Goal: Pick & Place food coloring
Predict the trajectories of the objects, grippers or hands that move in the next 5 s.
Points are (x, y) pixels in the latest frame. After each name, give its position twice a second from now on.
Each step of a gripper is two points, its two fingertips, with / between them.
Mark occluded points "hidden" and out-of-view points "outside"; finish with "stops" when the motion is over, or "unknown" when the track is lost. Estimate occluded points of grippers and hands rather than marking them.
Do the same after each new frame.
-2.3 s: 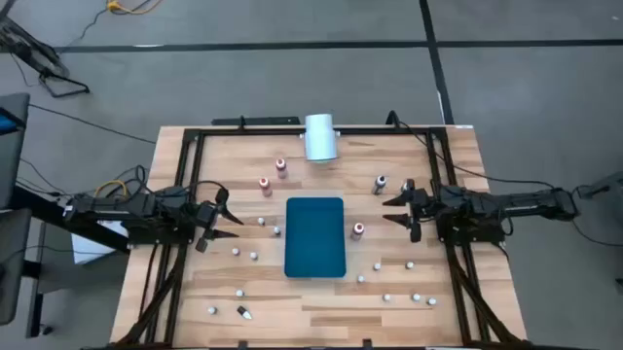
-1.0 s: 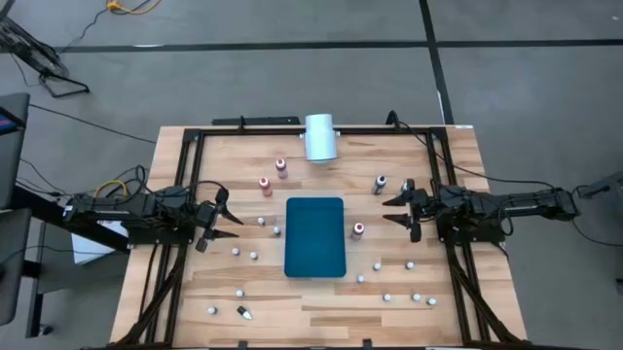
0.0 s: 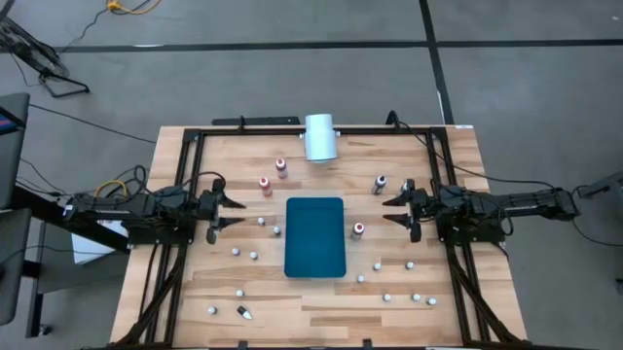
robot's left gripper: (247, 207)/(245, 218) (245, 192)/(247, 203) (264, 168)/(266, 179) (273, 149)/(274, 160) (281, 142)/(281, 153) (280, 149)/(279, 159) (279, 152)/(279, 162) (278, 153)/(278, 163) (281, 157)/(280, 167) stops

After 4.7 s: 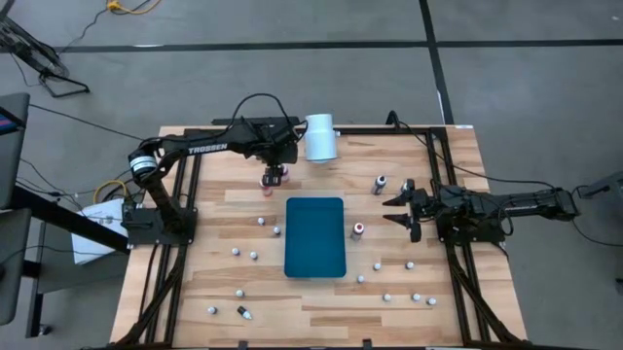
pink food coloring bottle: (283, 172) (283, 172) (283, 172) (283, 172) (283, 172) (284, 171) (287, 170) (294, 170) (300, 175) (305, 196) (309, 205)
robot's left gripper: (283, 157)/(282, 170) (283, 155)/(282, 169) (283, 156)/(282, 170) (284, 159)/(282, 173) (284, 162)/(282, 175) (284, 161)/(283, 171) (283, 161)/(282, 169) (289, 152)/(288, 161) (303, 167)/(300, 176) (306, 191)/(302, 201) (307, 209)/(302, 218)

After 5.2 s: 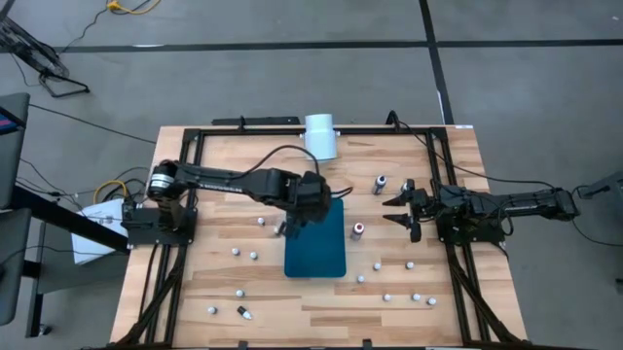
robot's left gripper: (316, 205)/(311, 214) (324, 200)/(319, 208) (318, 200)/(314, 208) (317, 201)/(314, 209) (316, 197)/(312, 206) (316, 195)/(312, 207) (320, 192)/(315, 204) (314, 186)/(308, 199) (289, 178)/(285, 192) (264, 177)/(263, 191) (253, 177)/(253, 191)

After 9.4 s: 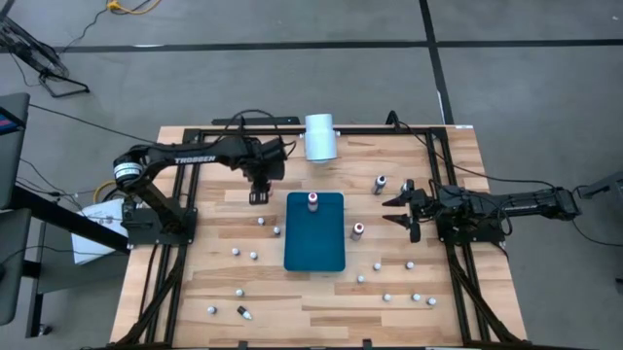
red food coloring bottle: (267, 187) (269, 184) (274, 183) (287, 191) (300, 199) stops
robot's left gripper: (268, 180)/(268, 188) (270, 171)/(270, 180) (272, 175)/(272, 185) (285, 186)/(284, 195) (302, 192)/(300, 202) stops

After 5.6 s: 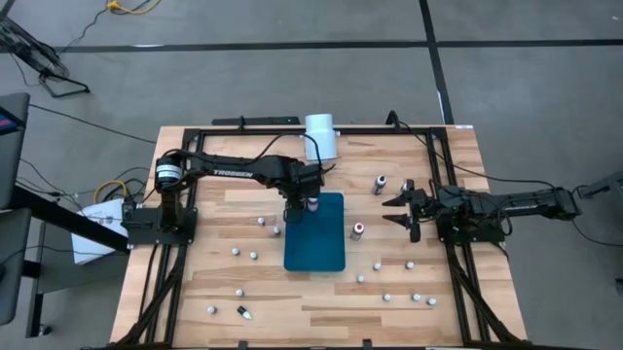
robot's left gripper: (301, 192)/(301, 204) (300, 189)/(299, 201) (288, 193)/(285, 206) (269, 208)/(265, 220) (264, 211)/(260, 223) (264, 211)/(261, 223) (265, 214)/(263, 225) (264, 214)/(263, 225) (264, 218)/(264, 221) (266, 215)/(266, 219) (271, 206)/(271, 210)

